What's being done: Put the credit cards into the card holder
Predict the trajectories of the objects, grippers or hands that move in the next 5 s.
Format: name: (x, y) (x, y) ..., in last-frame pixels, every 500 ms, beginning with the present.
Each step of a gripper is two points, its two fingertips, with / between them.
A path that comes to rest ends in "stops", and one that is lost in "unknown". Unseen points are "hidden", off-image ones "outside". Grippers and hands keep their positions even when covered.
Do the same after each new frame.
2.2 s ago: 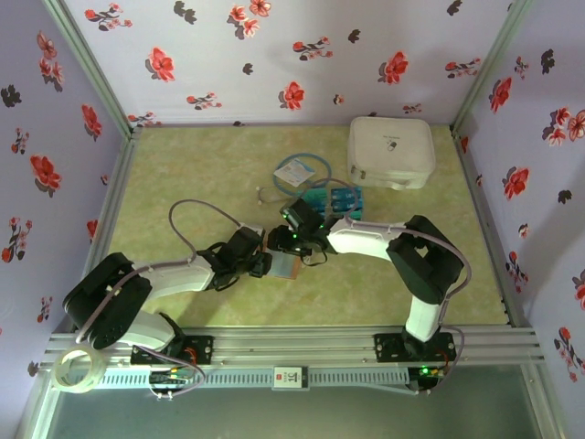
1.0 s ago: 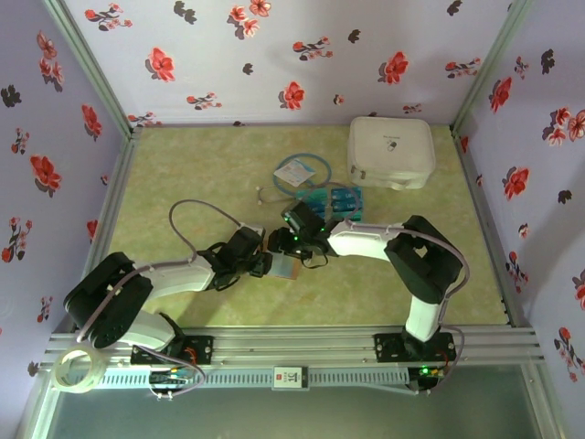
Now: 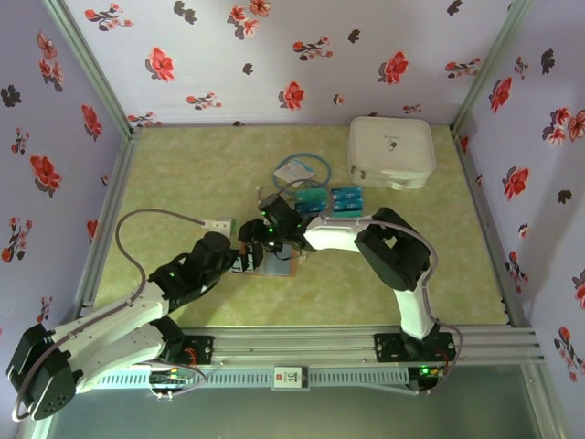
blue credit card: hidden hidden hidden (310, 232) (310, 232) (310, 232) (310, 232) (310, 232) (309, 228) (307, 221) (306, 219)
robot's right gripper: (242, 238)/(255, 243) (247, 232)/(260, 236) (291, 243)/(306, 245) (309, 251)/(310, 252) (318, 248)/(318, 248) (316, 243)/(332, 243) (322, 228)/(332, 228) (316, 240)/(322, 241) (308, 235)/(313, 235) (303, 224)/(308, 224) (297, 202)/(313, 199)

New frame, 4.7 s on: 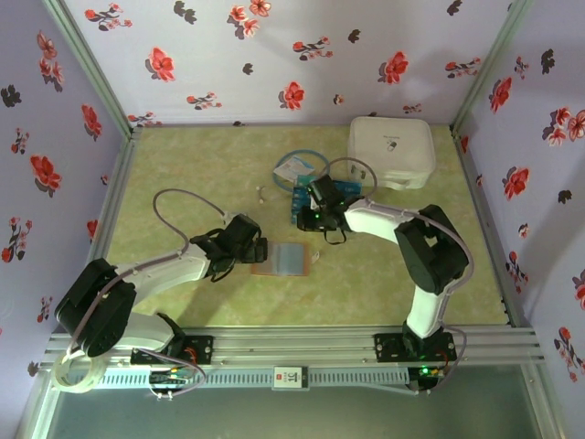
robot's left gripper: (227, 246)/(259, 245) (226, 243)/(258, 241) (217, 239)/(247, 233) (215, 242)/(245, 235) (214, 244)/(244, 237) (214, 245)/(244, 237) (214, 245)/(244, 238) stops
robot's right gripper: (301, 222)/(308, 223) (299, 197)/(316, 191) (301, 213)/(313, 204) (300, 217)/(311, 207) (299, 222)/(309, 212) (302, 223)/(310, 214) (305, 222)/(311, 215) (305, 221)/(311, 214) (307, 219)/(310, 216) (308, 218)/(308, 217) (300, 209)/(300, 208)

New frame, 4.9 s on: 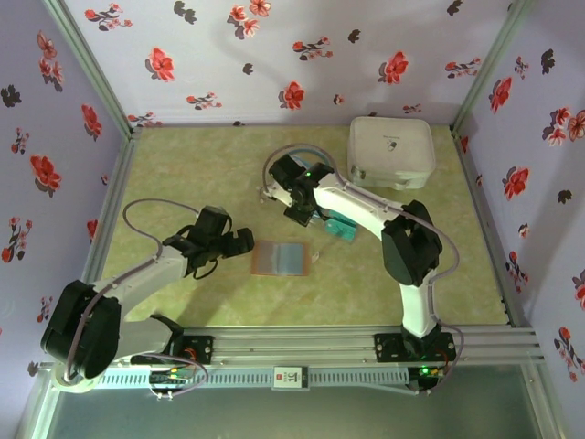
blue credit card: (305, 212) (301, 211) (303, 216) (300, 228) (293, 239) (291, 245) (289, 247) (288, 250) (284, 248) stops
robot's left gripper: (218, 247)/(247, 239) (219, 241)/(249, 235) (224, 244)/(255, 242) (226, 245)/(258, 246) (230, 247)/(262, 250) (228, 247)/(260, 251) (226, 252)/(258, 256) (227, 253)/(258, 257) (224, 254)/(256, 256) stops
robot's right gripper: (302, 211)/(303, 211) (299, 198)/(299, 198) (307, 221)/(308, 221) (304, 231)/(305, 232) (298, 241)/(298, 241) (292, 248)/(293, 248) (293, 251)/(294, 251) (292, 251)/(293, 251) (289, 251)/(290, 251) (287, 252)/(288, 252) (285, 254)/(285, 254)

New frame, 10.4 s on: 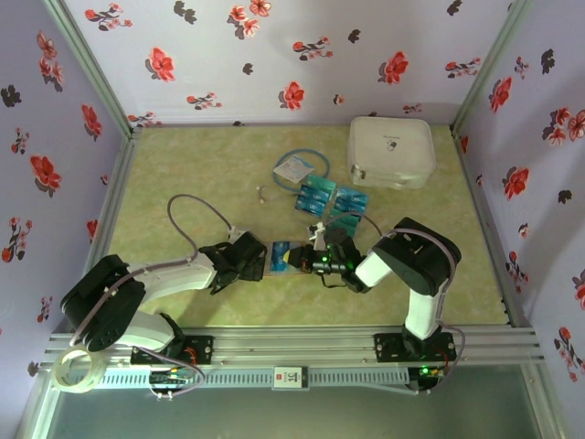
blue credit card: (280, 256) (280, 257) (280, 258) (280, 258) (281, 258) (282, 258) (282, 258) (281, 258) (276, 259) (271, 261) (269, 262)
robot's left gripper: (224, 259)/(255, 264) (224, 259)/(255, 264) (224, 259)/(255, 264) (224, 259)/(255, 264) (224, 258)/(256, 262) (215, 255)/(248, 254) (210, 263)/(242, 260) stops
robot's right gripper: (285, 257)/(285, 258) (286, 259)/(286, 259) (286, 260)/(286, 260) (283, 260)/(283, 260) (278, 255)/(285, 258) (279, 253)/(292, 255) (296, 248)/(298, 248) (294, 253)/(296, 252) (288, 254)/(290, 254) (280, 257)/(281, 256) (287, 258)/(290, 258)

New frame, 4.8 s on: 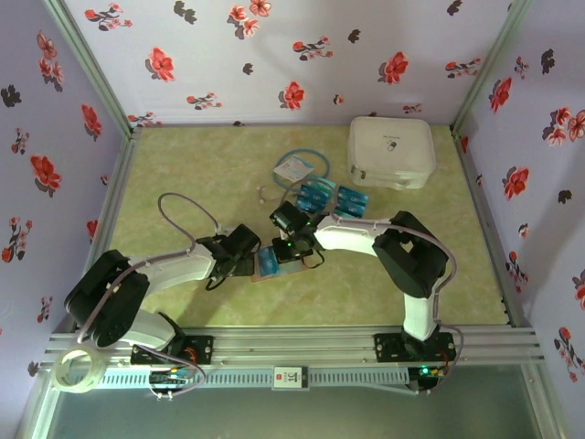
robot's right gripper: (280, 257)/(283, 256) (291, 259)/(294, 259) (286, 252)/(289, 252) (284, 257)/(287, 257) (279, 256)/(282, 256) (275, 257)/(277, 257) (276, 254)/(280, 254) (274, 259)/(276, 259) (274, 262)/(276, 262) (268, 263)/(271, 262) (277, 247)/(283, 246)

